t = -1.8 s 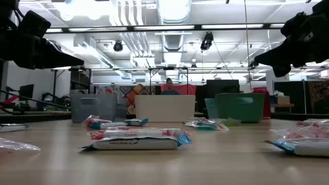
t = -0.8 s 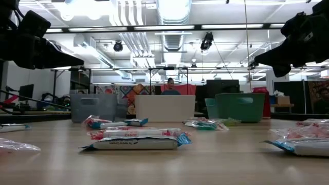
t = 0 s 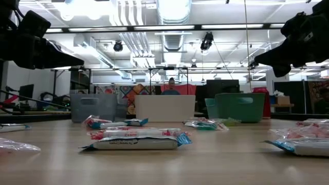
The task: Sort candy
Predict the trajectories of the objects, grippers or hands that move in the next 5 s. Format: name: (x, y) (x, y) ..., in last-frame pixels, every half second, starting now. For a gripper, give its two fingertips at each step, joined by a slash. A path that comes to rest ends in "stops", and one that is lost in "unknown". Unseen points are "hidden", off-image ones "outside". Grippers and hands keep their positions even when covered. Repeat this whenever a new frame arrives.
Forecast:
robot's left gripper: (83, 63)/(82, 63) (83, 27)/(83, 27) (85, 29)/(84, 29) (90, 31)/(90, 31) (101, 30)/(101, 30) (107, 29)/(107, 29) stops
robot's right gripper: (257, 66)/(256, 66) (257, 66)/(256, 66) (264, 41)/(264, 41) (259, 29)/(258, 29) (252, 59)/(252, 59) (234, 46)/(233, 47) (210, 38)/(210, 39) (225, 69)/(225, 69) (210, 84)/(210, 84) (212, 103)/(207, 103) (209, 129)/(206, 127)

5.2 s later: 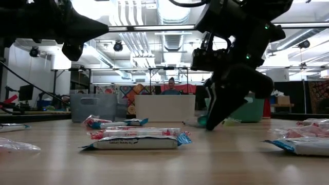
teal candy in clear wrapper: (205, 121) (192, 76) (216, 67) hidden hidden hidden hidden hidden hidden hidden hidden
white and blue Hershey's bar: (10, 127) (10, 127) (10, 127) (10, 127) (10, 127) (10, 127) (10, 127) (10, 127) (20, 114) (37, 92) (53, 70)
robot's left gripper: (108, 29)/(107, 29) (108, 29)/(108, 29) (111, 20)/(111, 20) (116, 21)/(116, 21) (111, 34)/(111, 33) (92, 58)/(92, 58) (38, 75)/(38, 75) (6, 110)/(9, 111) (3, 125)/(5, 129) (8, 120)/(8, 120) (49, 71)/(49, 71)
robot's right gripper: (208, 127)/(207, 126) (192, 78)/(192, 78) (219, 72)/(219, 72) (227, 88)/(229, 88) (212, 72)/(218, 76) (204, 40)/(207, 47) (216, 50)/(218, 57) (217, 52)/(219, 58) stops

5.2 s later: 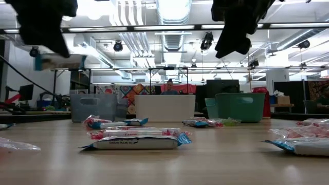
white and blue Hershey's bar: (60, 62) (89, 70) hidden hidden hidden hidden hidden hidden hidden hidden hidden
lime candy in clear wrapper: (227, 122) (227, 122) (227, 122) (227, 122) (227, 122) (227, 122) (227, 122) (226, 122) (225, 122) (218, 106) (193, 72)
robot's left gripper: (69, 57)/(69, 57) (95, 68)/(95, 68) (99, 90)/(99, 90) (98, 98)/(99, 98) (104, 83)/(106, 83) (119, 39)/(117, 36) (117, 27)/(113, 24) (118, 31)/(115, 28) (119, 31)/(116, 29) (120, 32)/(117, 30) (121, 34)/(118, 32)
robot's right gripper: (217, 50)/(218, 56) (213, 47)/(214, 52) (213, 48)/(213, 53) (212, 49)/(213, 53) (211, 51)/(213, 56) (220, 84)/(222, 86) (234, 110)/(231, 108) (231, 123)/(227, 120) (228, 127)/(227, 126) (221, 106)/(221, 106) (192, 60)/(192, 60)

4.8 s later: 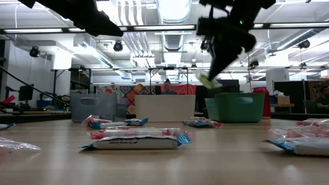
lime candy in clear wrapper: (207, 81) (172, 57) (166, 82) hidden hidden hidden hidden hidden hidden hidden hidden
red candy in clear wrapper: (92, 121) (92, 121) (92, 121) (92, 121) (92, 121) (92, 121) (92, 121) (92, 121) (92, 121) (92, 121) (82, 122)
robot's left gripper: (121, 34)/(118, 32) (122, 36)/(120, 35) (121, 39)/(119, 38) (120, 39)/(119, 38) (120, 39)/(119, 38) (120, 40)/(119, 38) (121, 46)/(120, 45) (100, 88)/(100, 85) (109, 105)/(111, 104) (107, 117)/(109, 117) (104, 124)/(105, 125)
robot's right gripper: (208, 77)/(208, 77) (174, 57)/(174, 57) (167, 81)/(168, 81) (202, 79)/(202, 79) (224, 88)/(226, 87) (216, 70)/(219, 70) (214, 53)/(215, 55) (219, 48)/(220, 51) (218, 51)/(219, 54) (218, 55)/(219, 57) (216, 53)/(217, 56)

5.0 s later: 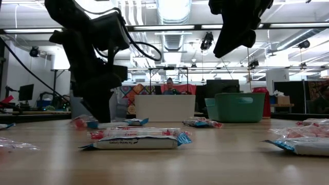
Smarties candy roll: (96, 121) (94, 111) (115, 72) (138, 51) (157, 70) (155, 85) hidden hidden hidden hidden hidden
robot's left gripper: (104, 124)/(105, 125) (102, 114)/(102, 114) (125, 59)/(125, 59) (145, 45)/(145, 44) (162, 66)/(162, 66) (161, 79)/(162, 79) (157, 80)/(160, 80) (155, 47)/(156, 46) (138, 26)/(137, 23) (138, 24)/(137, 23) (137, 28)/(137, 28)
robot's right gripper: (216, 53)/(217, 56) (216, 53)/(217, 56) (206, 58)/(207, 60) (192, 53)/(193, 55) (191, 52)/(192, 54) (191, 52)/(192, 55) (191, 47)/(193, 51) (207, 49)/(208, 56) (284, 63)/(288, 67) outside outside

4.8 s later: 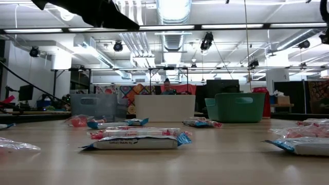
white and blue Hershey's bar: hidden hidden hidden hidden (241, 43) (178, 31) (171, 36) (166, 43) (129, 62) (103, 76) hidden
white and blue Hershey's bar: (306, 147) (306, 147) (300, 147) stops
red candy in clear wrapper: (302, 133) (302, 133) (292, 133) stops
robot's left gripper: (137, 27)/(137, 27) (137, 30)/(137, 30) (136, 34)/(136, 34) (125, 17)/(119, 14) (127, 6)/(118, 1) (151, 18)/(136, 11) (164, 28)/(152, 22) (151, 27)/(150, 27) (116, 57)/(116, 57) (101, 77)/(101, 78) (101, 87)/(102, 88)
robot's right gripper: outside outside outside outside (222, 49)/(222, 50) (169, 39)/(169, 40) (169, 38)/(169, 39) (164, 41)/(164, 45) (162, 44)/(165, 52) stops

